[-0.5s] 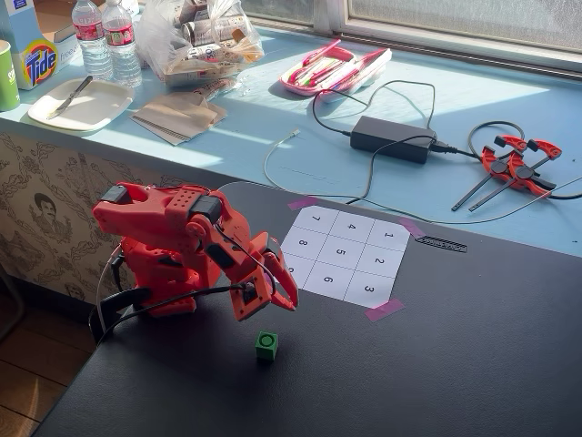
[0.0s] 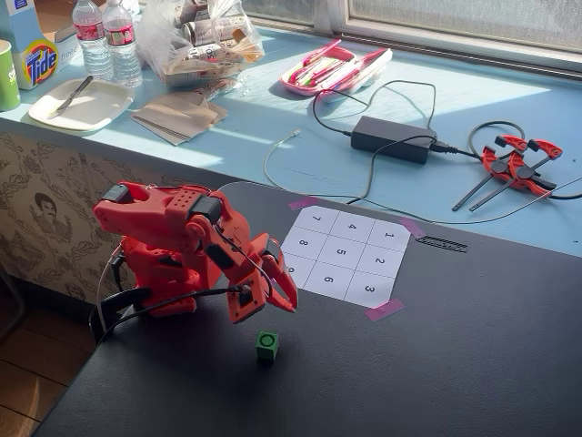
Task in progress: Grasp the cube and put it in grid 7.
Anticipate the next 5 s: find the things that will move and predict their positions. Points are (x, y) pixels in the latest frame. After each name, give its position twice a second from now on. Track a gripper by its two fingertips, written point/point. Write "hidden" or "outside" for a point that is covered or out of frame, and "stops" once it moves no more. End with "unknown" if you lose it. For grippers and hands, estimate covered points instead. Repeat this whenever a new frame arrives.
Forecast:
green cube: (266, 346) (266, 346) (266, 346) (266, 346) (266, 346) (266, 346) (266, 346) hidden hidden (312, 210) (316, 214)
red robot gripper: (294, 311)/(296, 308) (294, 311)/(296, 308) (294, 311)/(296, 308) (294, 311)/(296, 308) (285, 306)/(288, 303) (271, 322)/(284, 319) (257, 339)/(280, 335) (257, 350)/(288, 346) (266, 344)/(286, 340) (301, 239)/(310, 229) (313, 221)/(318, 209)

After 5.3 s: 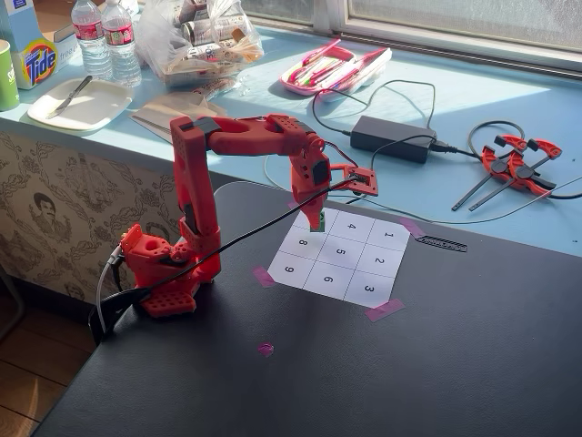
red robot gripper: (316, 228)/(319, 216) (318, 218)/(321, 207) (335, 218)/(338, 209) (352, 218)/(354, 210) (345, 241)/(348, 235) (324, 281)/(326, 276) (303, 314)/(305, 309) (290, 319)/(293, 315) stops

